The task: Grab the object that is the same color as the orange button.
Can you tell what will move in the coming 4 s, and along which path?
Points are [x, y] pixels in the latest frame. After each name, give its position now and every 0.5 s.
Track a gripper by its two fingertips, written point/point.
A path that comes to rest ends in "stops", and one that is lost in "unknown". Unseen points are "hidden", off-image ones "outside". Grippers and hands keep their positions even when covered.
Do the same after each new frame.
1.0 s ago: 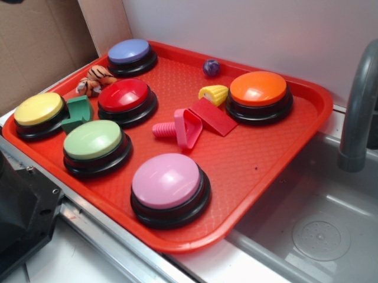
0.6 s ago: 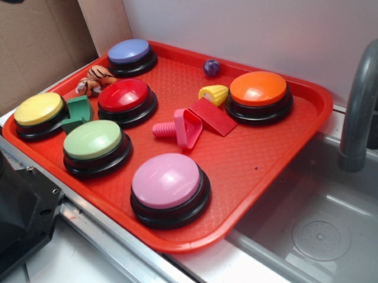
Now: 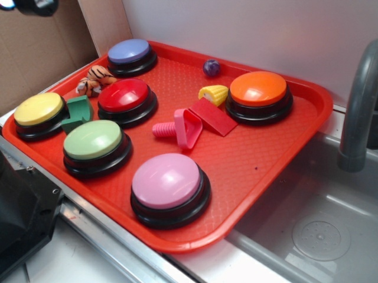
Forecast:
orange striped plush tiger: [95, 81] [95, 81] [95, 81] [94, 80] [89, 79] [88, 79] [88, 78] [95, 59] [102, 41]
robot's right gripper: [18, 11]/[51, 14] [44, 33]/[81, 32] [62, 48]/[100, 47] [69, 63]/[107, 61] [71, 83]/[108, 81] [71, 89]/[107, 87] [78, 88]/[103, 88] [85, 65]/[110, 66] [111, 49]/[135, 52]

